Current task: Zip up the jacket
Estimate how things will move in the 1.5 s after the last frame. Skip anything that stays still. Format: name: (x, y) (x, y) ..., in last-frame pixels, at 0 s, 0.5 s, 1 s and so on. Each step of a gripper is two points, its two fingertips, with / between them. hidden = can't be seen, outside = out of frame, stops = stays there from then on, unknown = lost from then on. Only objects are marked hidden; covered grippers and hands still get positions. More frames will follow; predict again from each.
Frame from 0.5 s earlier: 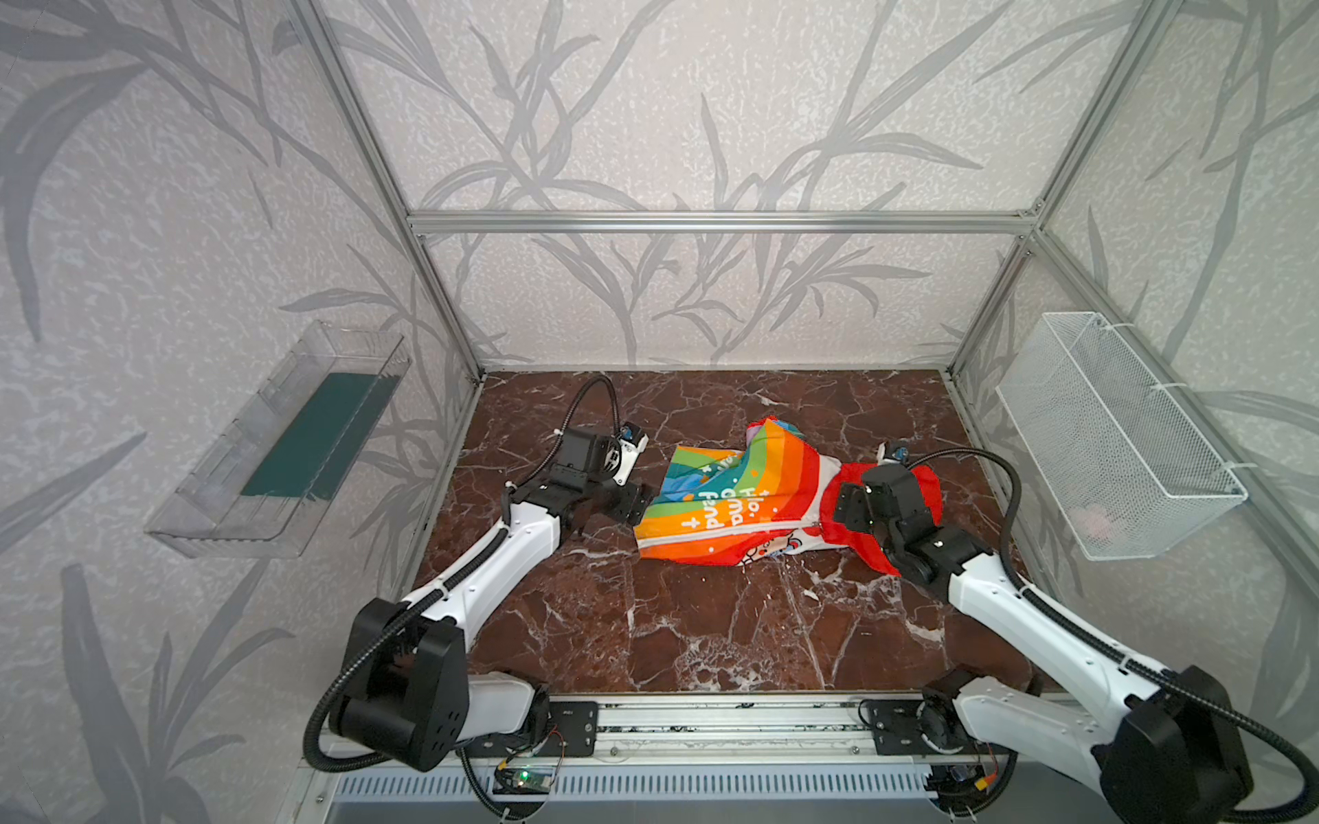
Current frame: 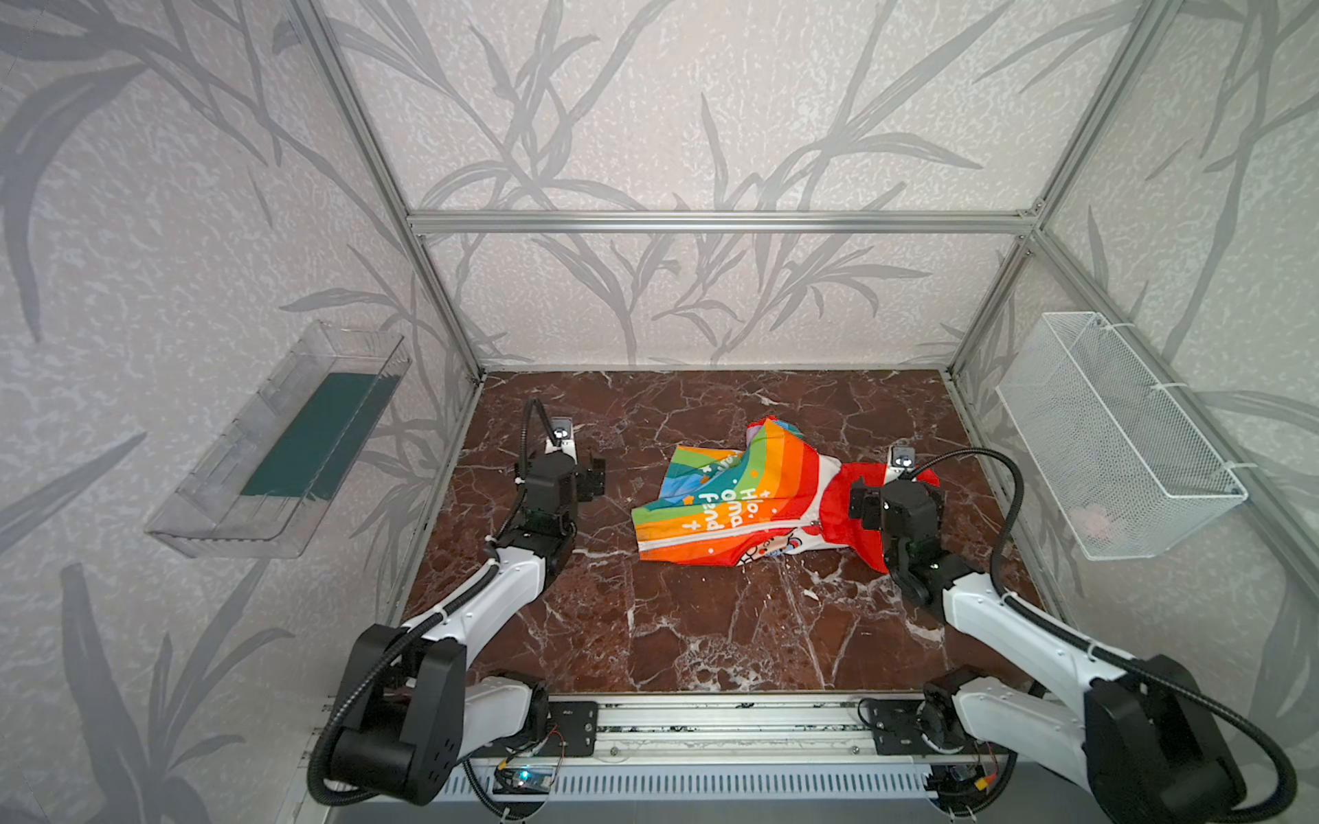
robot's left gripper: (537, 452)/(591, 453) (503, 457)/(557, 446) (512, 483)/(563, 474) (515, 485)/(566, 478)

